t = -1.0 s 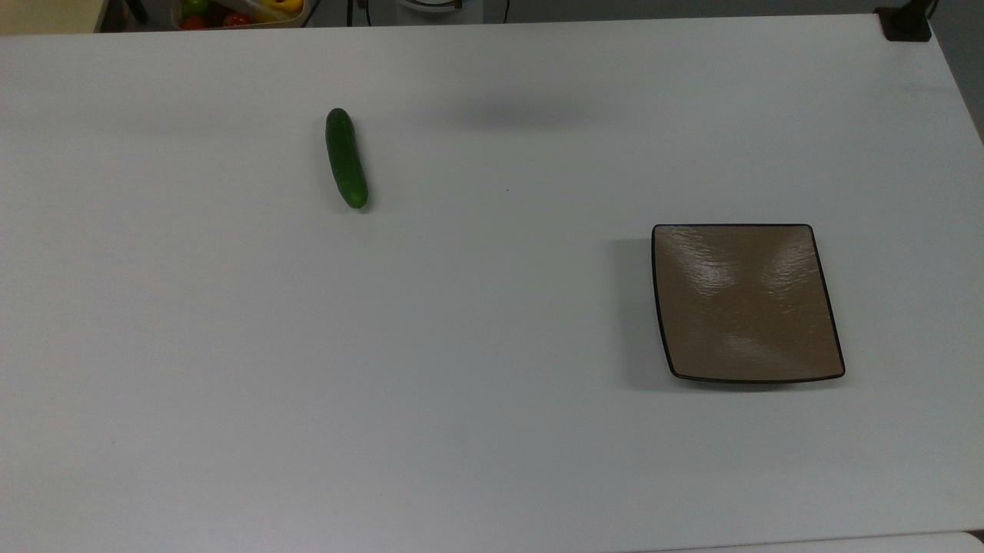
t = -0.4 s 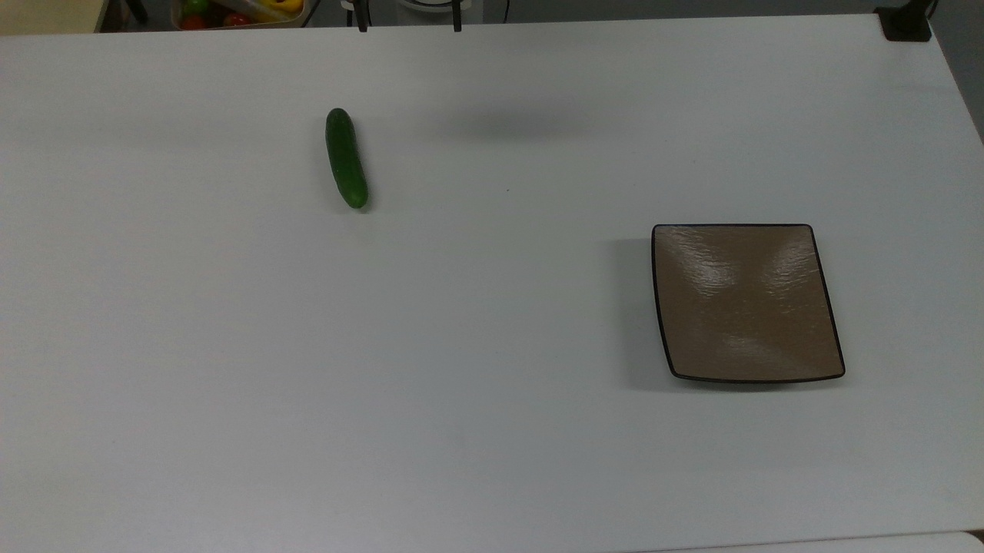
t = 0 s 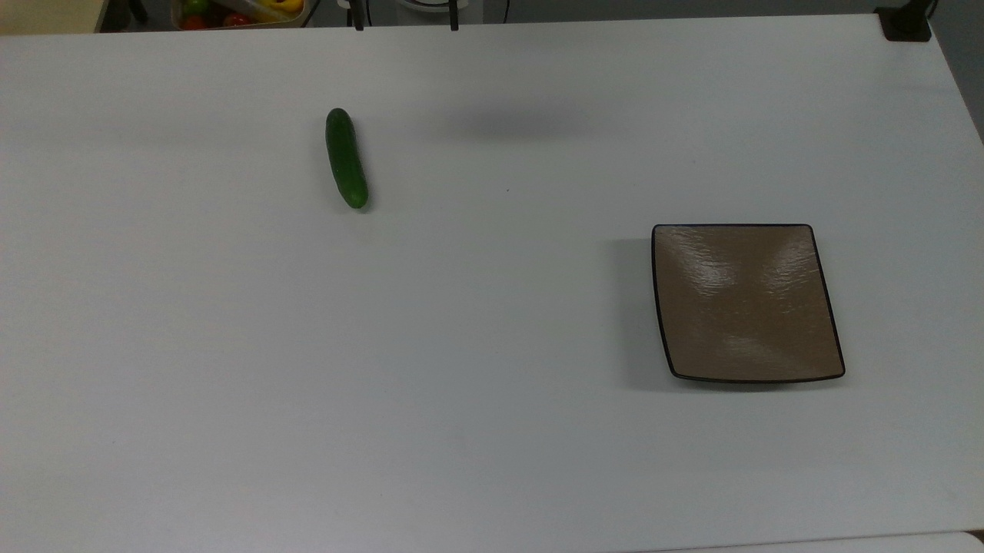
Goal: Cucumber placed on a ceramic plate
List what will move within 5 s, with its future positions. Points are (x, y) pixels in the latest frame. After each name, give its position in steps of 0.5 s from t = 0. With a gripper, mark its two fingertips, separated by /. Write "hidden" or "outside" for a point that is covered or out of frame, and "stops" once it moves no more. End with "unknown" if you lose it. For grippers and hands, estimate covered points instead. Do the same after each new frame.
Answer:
green cucumber: (346, 158) (346, 158) (346, 158) (346, 158) (346, 158) (346, 158) (346, 158) (346, 158) (346, 157) (349, 151) (342, 107)
black two-finger gripper: (360, 29)/(454, 29) (380, 63)/(474, 63) (356, 62)/(448, 59) (300, 60)/(389, 54) (270, 81)/(350, 71) (262, 123)/(336, 110) (279, 148)/(348, 135) (300, 166)/(364, 154) (322, 169)/(375, 159) (333, 162)/(368, 156) (325, 115)/(363, 108)

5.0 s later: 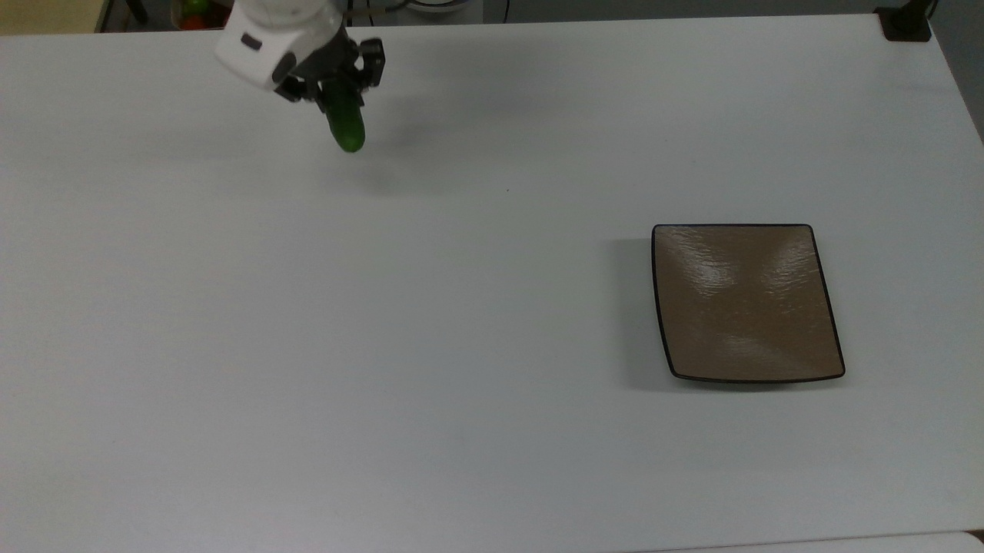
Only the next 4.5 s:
green cucumber: (341, 104) (385, 40) (522, 100) (666, 198) (741, 262) (759, 283) (749, 296) (741, 312) stops
black two-finger gripper: (324, 112)/(363, 104) (362, 48)/(405, 39) (496, 107)/(540, 95) (641, 209)/(685, 194) (718, 276)/(760, 258) (736, 294)/(776, 277) (725, 298)/(775, 285) (702, 274)/(786, 258) (600, 143)/(691, 134) outside

